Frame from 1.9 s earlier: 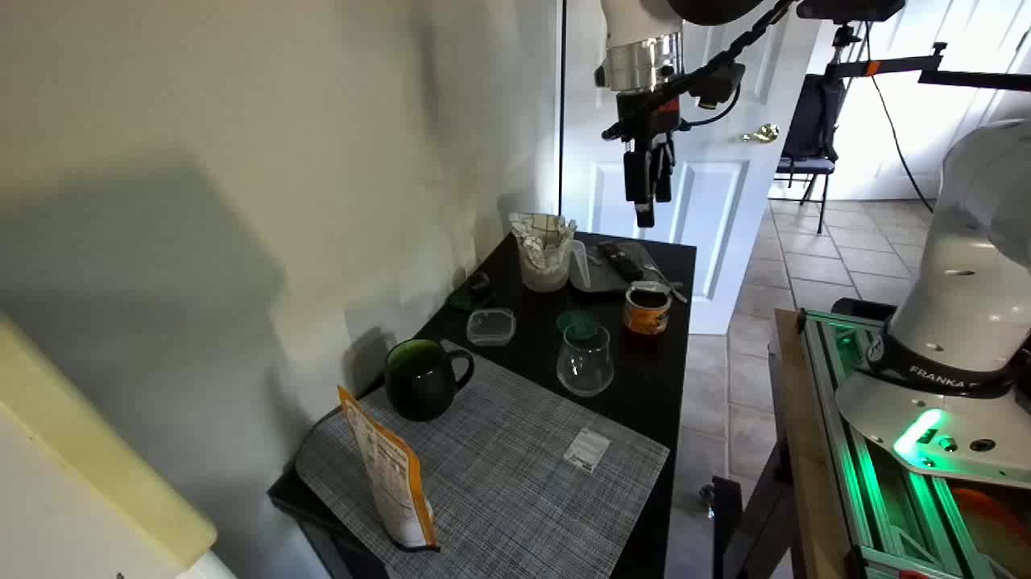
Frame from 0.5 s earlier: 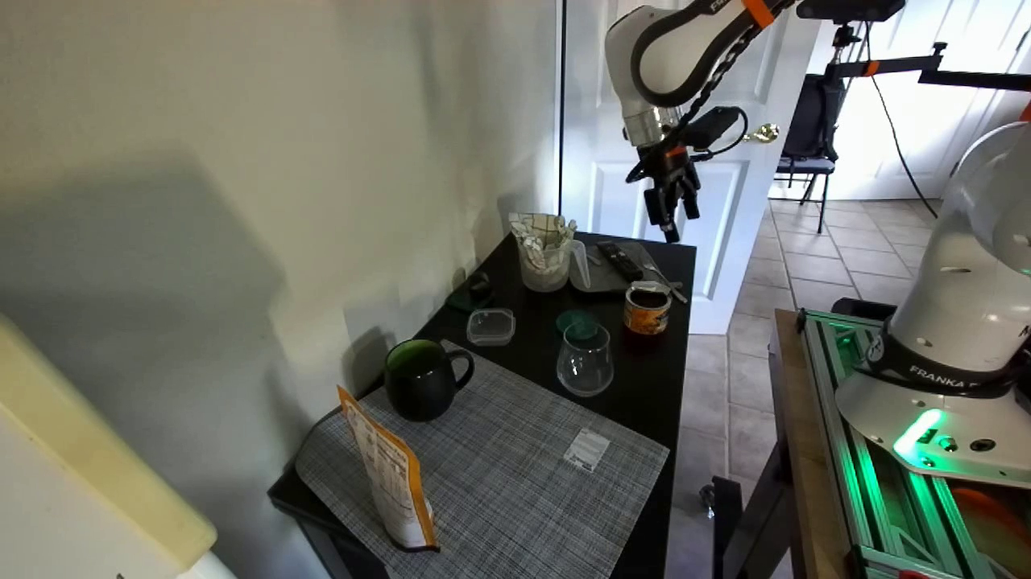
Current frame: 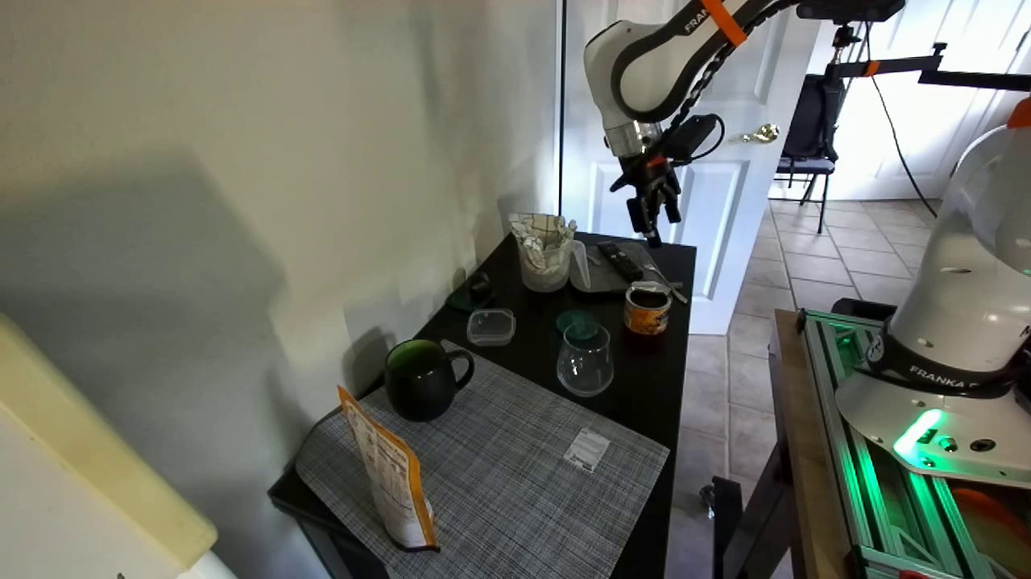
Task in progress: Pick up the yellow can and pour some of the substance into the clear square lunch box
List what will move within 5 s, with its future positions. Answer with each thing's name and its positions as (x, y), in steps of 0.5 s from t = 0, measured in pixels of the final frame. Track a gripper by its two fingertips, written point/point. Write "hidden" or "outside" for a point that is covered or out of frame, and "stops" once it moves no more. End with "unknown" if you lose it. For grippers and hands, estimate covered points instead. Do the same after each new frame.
yellow can: (648, 309) (648, 309) (648, 309) (648, 309) (648, 309) (647, 307) (642, 295) (635, 274) (627, 253) (624, 248) (619, 245)
gripper: (675, 222)/(658, 246) (649, 241)/(645, 266) (647, 260)/(653, 281) (647, 276)/(655, 293) (648, 281)/(654, 295) (645, 290)/(647, 296) (643, 291)/(644, 294) (647, 265)/(647, 270) (640, 229)/(638, 235) (635, 224)/(634, 230) (627, 220)/(625, 226)

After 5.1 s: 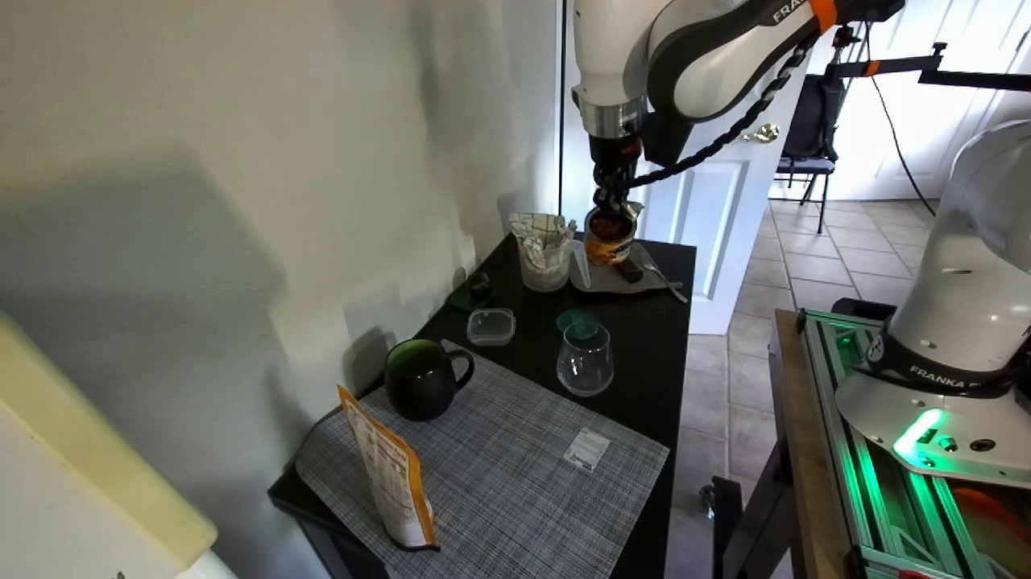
yellow can: (609, 238) (584, 200) (549, 214) (542, 220) hidden hidden hidden hidden hidden hidden hidden
gripper: (620, 213)/(617, 219) (596, 172)/(591, 179) (559, 189)/(556, 197) (552, 195)/(549, 204) (517, 204)/(516, 212) (493, 219)/(492, 228) (496, 213)/(496, 222) (494, 212)/(495, 221) (493, 200)/(495, 209) (480, 201)/(483, 209) (475, 202)/(478, 211)

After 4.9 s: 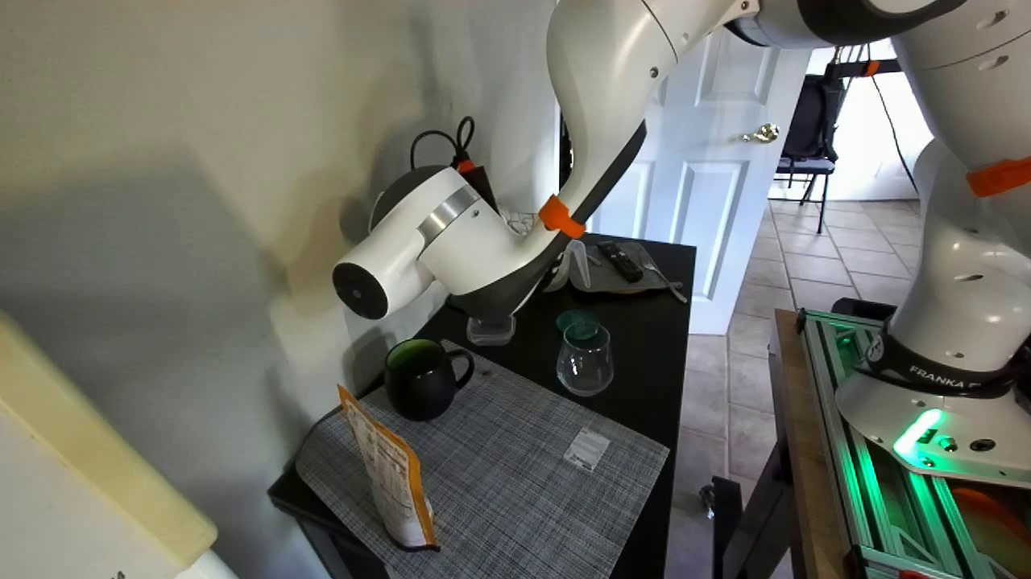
gripper: (475, 201)/(478, 210) (471, 203)/(474, 211) (479, 209)/(483, 217) (458, 219)/(462, 227) (445, 228)/(450, 235) (453, 234)/(458, 241) (458, 234)/(464, 240) (459, 247)/(464, 254) (466, 259)/(468, 267) (484, 249)/(485, 257) (511, 233)/(511, 242)

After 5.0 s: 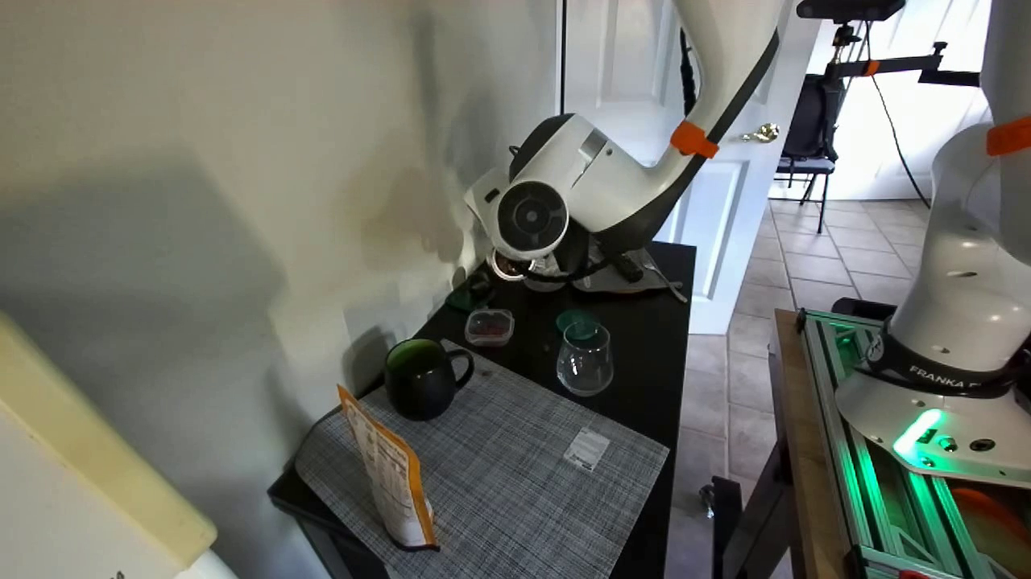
yellow can: (511, 259) (511, 244) (519, 256) (528, 278) (530, 304) (529, 306) (545, 294) (570, 290) (594, 297) (606, 311) (612, 328)
gripper: (511, 233)/(511, 242) (514, 219)/(514, 227) (516, 230)/(518, 238) (518, 253)/(523, 259) (515, 286)/(521, 291) (512, 287)/(518, 292) (530, 273)/(536, 279) (555, 267)/(561, 272) (575, 278)/(582, 282) (590, 284)/(597, 288) (591, 310)/(598, 313)

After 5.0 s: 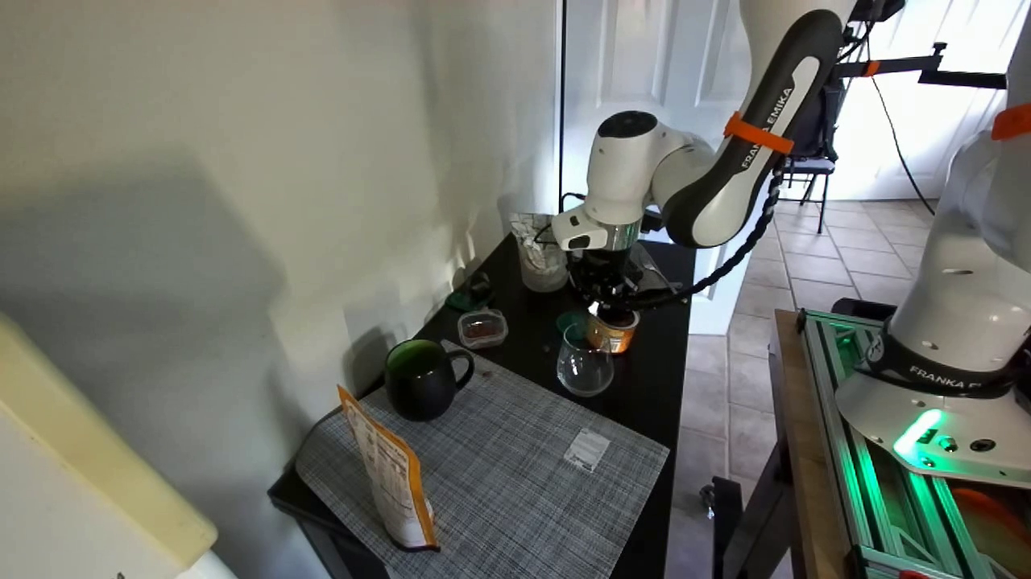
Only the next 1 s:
gripper: (591, 310)/(598, 313) (585, 308)/(612, 321) (575, 261)/(612, 288)

